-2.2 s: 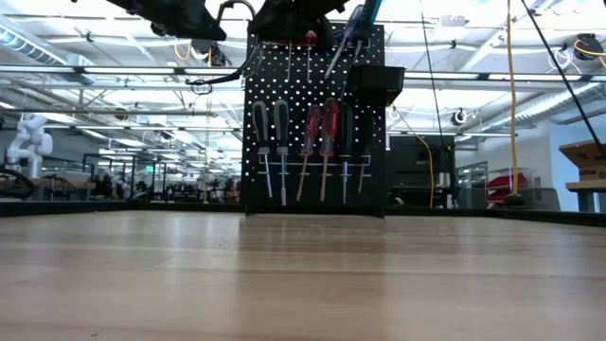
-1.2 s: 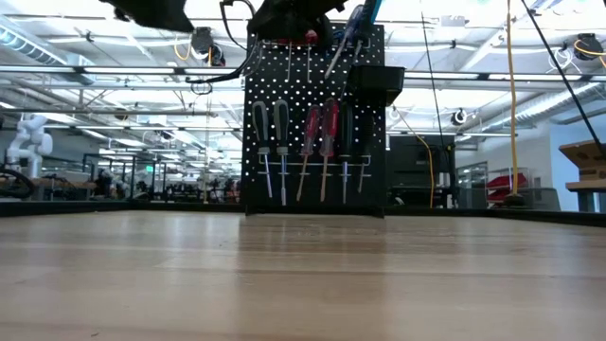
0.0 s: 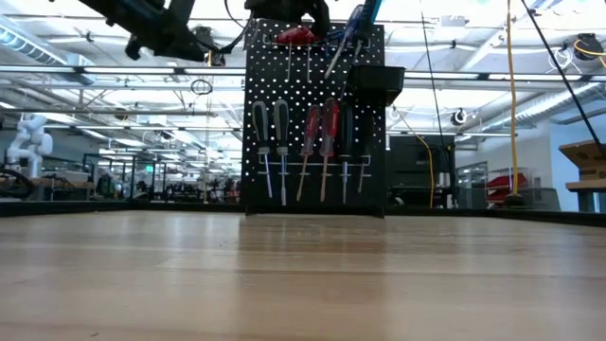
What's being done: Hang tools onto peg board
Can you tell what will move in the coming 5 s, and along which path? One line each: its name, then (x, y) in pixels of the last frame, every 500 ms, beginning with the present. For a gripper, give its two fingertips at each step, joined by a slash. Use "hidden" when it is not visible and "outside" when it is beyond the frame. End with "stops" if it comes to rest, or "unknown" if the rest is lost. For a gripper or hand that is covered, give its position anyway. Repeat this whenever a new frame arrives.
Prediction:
looped black cable: (225, 27) (234, 31) (237, 32) (246, 34) (249, 36) (251, 43) (254, 49) (255, 53) (256, 56) (257, 60) (258, 63)
robot's left gripper: (204, 58)/(204, 58) (225, 42)/(225, 42) (225, 43)/(225, 43) (186, 32)/(186, 32) (189, 41)/(189, 41) (190, 39)/(190, 39) (190, 40)/(190, 40) (189, 43)/(189, 43) stops
robot's right gripper: (248, 6)/(254, 12) (249, 16)/(255, 22) (249, 17)/(255, 22) (258, 18)/(263, 23) (261, 28)/(267, 34) (264, 40)/(269, 45) (263, 46)/(269, 52) (265, 48)/(270, 54) (267, 55)/(272, 61) (268, 60)/(275, 66) (264, 57)/(276, 67)

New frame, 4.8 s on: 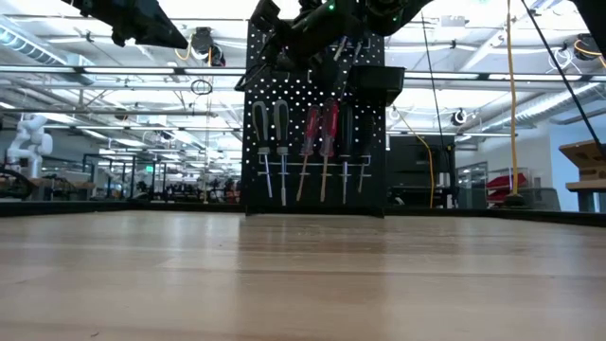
robot's left gripper: (188, 46)/(188, 46) (188, 48)/(188, 48) (189, 47)/(189, 47) (196, 35)/(196, 35) outside outside outside outside (159, 13)/(159, 13) (167, 51)/(166, 51) (166, 47)/(166, 47)
robot's right gripper: (267, 60)/(275, 67) (257, 54)/(278, 68) (251, 62)/(275, 76) (238, 62)/(264, 74) outside/(277, 21) outside outside (421, 1)/(421, 1) (430, 39)/(430, 39) (441, 61)/(441, 61) (453, 86)/(453, 86)

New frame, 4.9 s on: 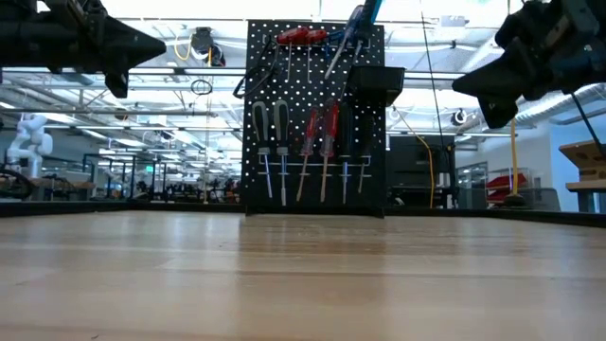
robot's left gripper: (166, 48)/(166, 48) (165, 54)/(165, 53) (159, 80)/(158, 80) (162, 71)/(161, 71) stops
robot's right gripper: (453, 83)/(453, 83) (457, 86)/(457, 86) (464, 104)/(464, 104) (475, 87)/(475, 87) (480, 86)/(480, 86) (481, 104)/(481, 104) stops

